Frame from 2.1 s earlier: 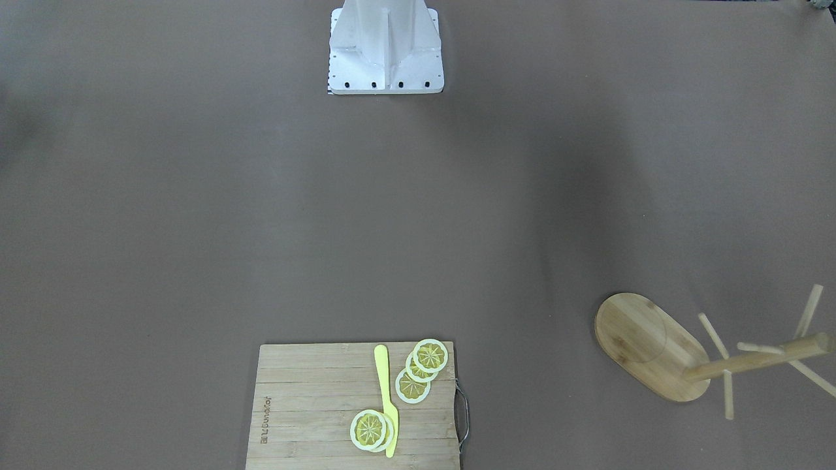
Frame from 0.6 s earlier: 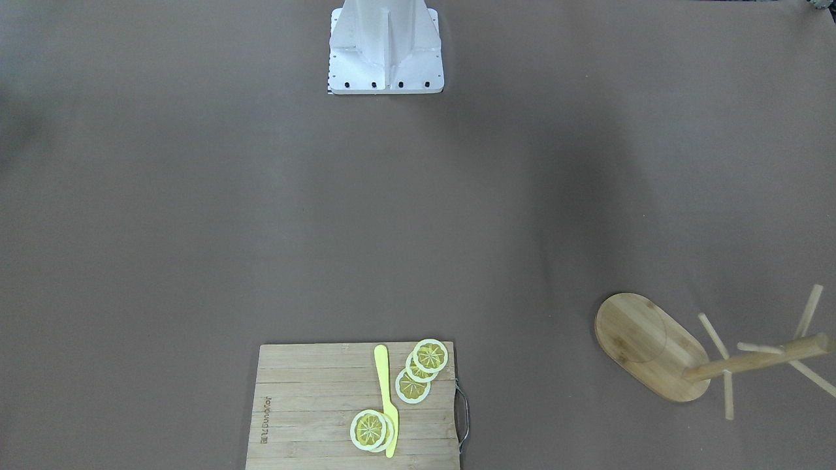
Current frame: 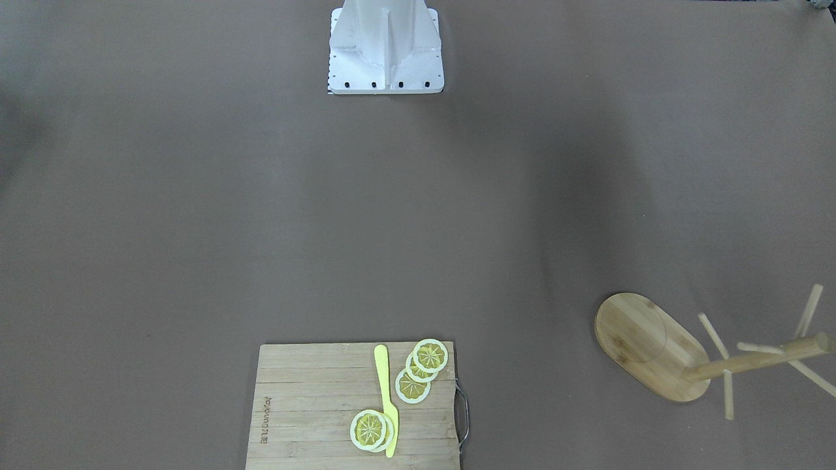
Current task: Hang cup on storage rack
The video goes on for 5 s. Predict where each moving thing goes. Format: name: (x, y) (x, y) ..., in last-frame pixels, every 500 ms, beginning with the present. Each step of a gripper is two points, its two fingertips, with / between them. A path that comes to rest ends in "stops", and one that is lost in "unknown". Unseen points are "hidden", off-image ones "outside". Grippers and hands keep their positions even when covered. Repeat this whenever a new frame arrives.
blue cup with yellow interior: hidden hidden (3, 266) (62, 255) (178, 234) (290, 208) (363, 213) (385, 224) stops
robot's right gripper: outside outside outside outside (144, 210)/(142, 209) (275, 180)/(274, 178) (354, 181)/(352, 180) (386, 200)/(385, 198) (378, 204)/(377, 202) (375, 215)/(358, 188) (299, 236)/(267, 202)

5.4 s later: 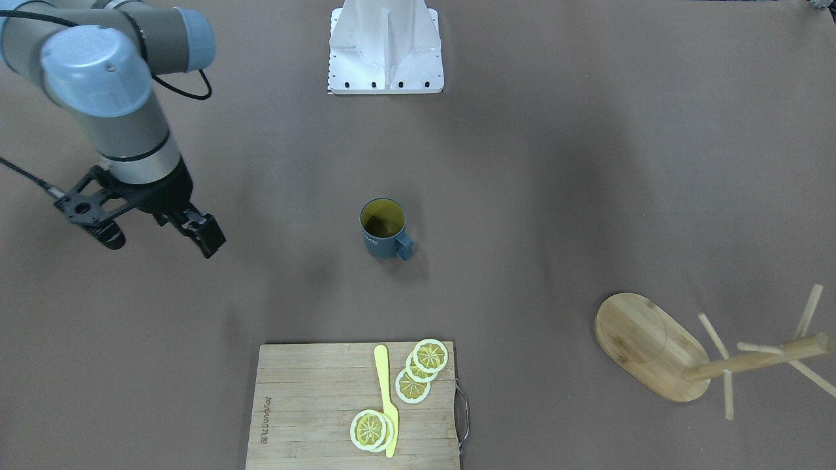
robot's left gripper: outside outside (783, 187)/(730, 154) (702, 196)/(656, 162) (583, 231)/(542, 199) (501, 247)/(466, 215) (455, 254)/(426, 222) (437, 261)/(418, 239) (429, 268)/(411, 246) (424, 265)/(406, 244) (416, 259)/(400, 238)
robot's right gripper: (214, 249)/(172, 219) (68, 245)/(10, 226) outside outside outside outside outside outside stops

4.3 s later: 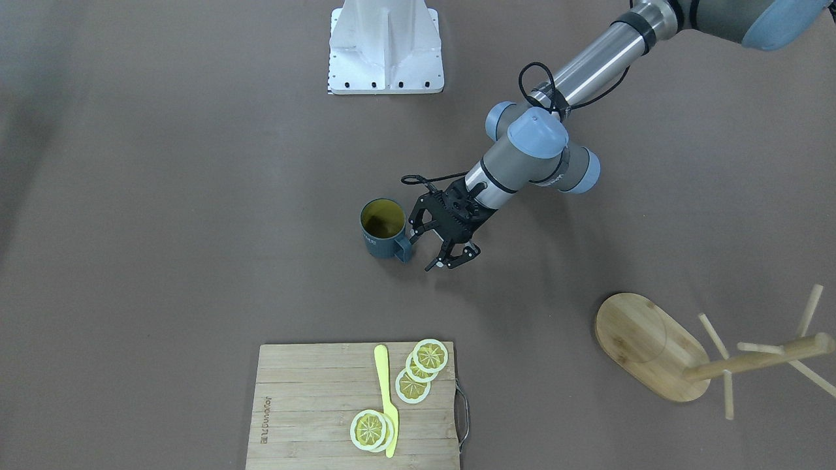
blue cup with yellow interior: (384, 228) (381, 227) (378, 225) (381, 222) (385, 222) (389, 225) (393, 227) (410, 235) (427, 243) (489, 280) (551, 318)
robot's left gripper: (427, 267)/(409, 245) (420, 262)/(402, 241) (414, 256)/(398, 236) (406, 249)/(403, 244) (405, 245)/(404, 243) (409, 245)/(407, 243) (415, 246)/(414, 244) (441, 243)/(439, 242) (447, 242)/(445, 242) (473, 268)/(472, 269) (526, 302)/(527, 304)

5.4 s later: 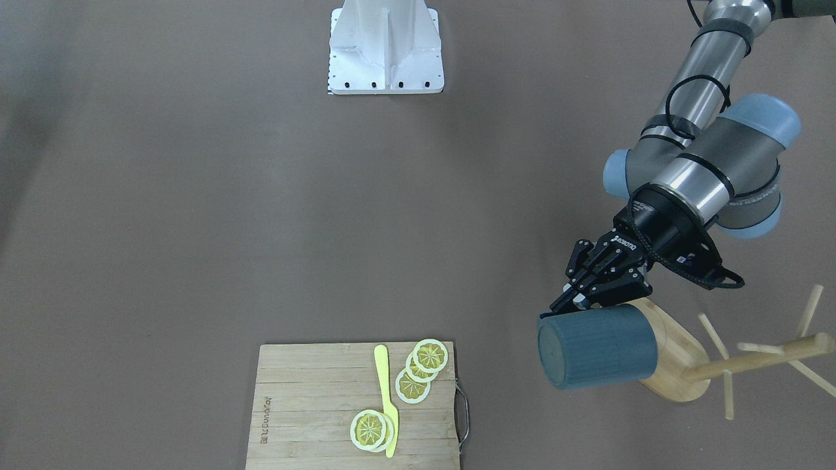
blue cup with yellow interior: (597, 346) (627, 330) (656, 315) (683, 323) (709, 330) (723, 335) (728, 339) (732, 340) stops
robot's left gripper: (556, 313)/(558, 314) (582, 299)/(584, 300) (610, 285)/(612, 287) (626, 285)/(628, 286) (655, 300)/(658, 302) (671, 311)/(674, 312) (676, 315)/(679, 316) (680, 315)/(683, 317) (685, 314)/(687, 315) (685, 313)/(688, 314) (671, 299)/(712, 316)

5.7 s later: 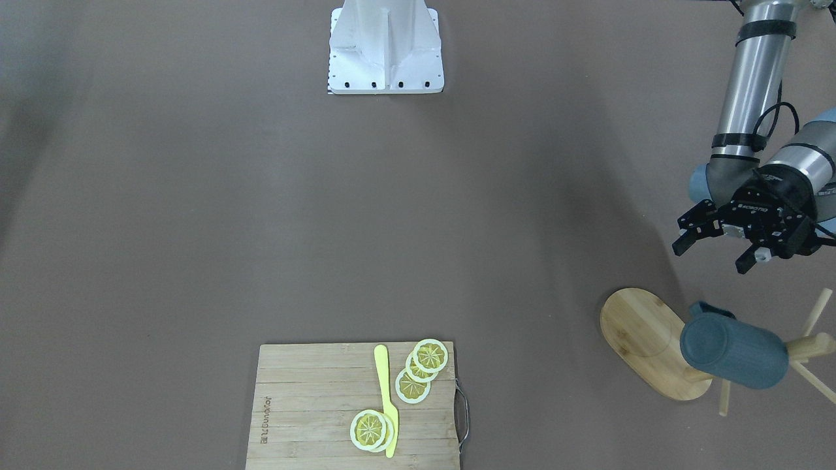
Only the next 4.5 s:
robot's left gripper: (677, 252)/(736, 268) (693, 209)/(756, 212) (695, 199)/(730, 172) (727, 218)/(717, 175) (801, 243)/(761, 204) outside/(827, 229) outside outside outside outside

